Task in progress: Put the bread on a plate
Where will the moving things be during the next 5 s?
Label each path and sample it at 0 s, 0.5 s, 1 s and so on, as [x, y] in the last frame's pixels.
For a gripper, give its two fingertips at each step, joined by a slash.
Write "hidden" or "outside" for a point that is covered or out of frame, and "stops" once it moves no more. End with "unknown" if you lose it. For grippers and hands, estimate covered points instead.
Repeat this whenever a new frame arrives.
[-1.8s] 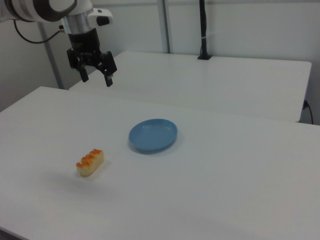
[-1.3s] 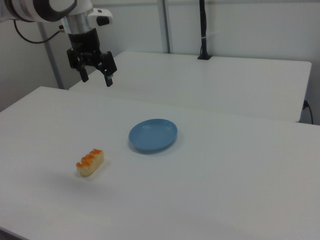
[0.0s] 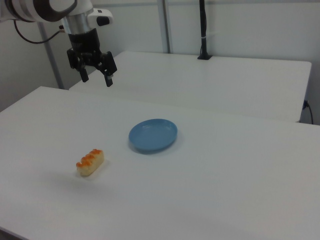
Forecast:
bread with orange top: [90, 162] [90, 162] [90, 162] [90, 162] [90, 162] [90, 162] [90, 162] [90, 162] [106, 151] [125, 138] [143, 126]
gripper: [110, 85]/[88, 82] [110, 86]/[88, 82] [100, 107]/[79, 103] [92, 133]/[72, 129] [95, 147]/[76, 143] [103, 163]/[86, 160] [98, 165]/[85, 162] [93, 166]/[90, 165] [104, 145]/[101, 144] [135, 130]/[132, 129] [146, 129]/[144, 128]

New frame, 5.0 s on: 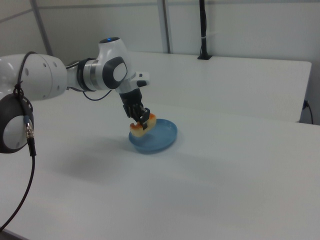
bread with orange top: [143, 125] [147, 131] [150, 136] stops
gripper: [146, 129]/[143, 128] [153, 136]/[150, 134] [155, 137]/[146, 133] [157, 136]/[144, 130] [158, 134]/[144, 128] [154, 123]/[141, 118] [139, 97]/[124, 95] [119, 86]/[101, 83] [106, 85]/[86, 81] [111, 87]/[91, 83] [111, 86]/[91, 82]

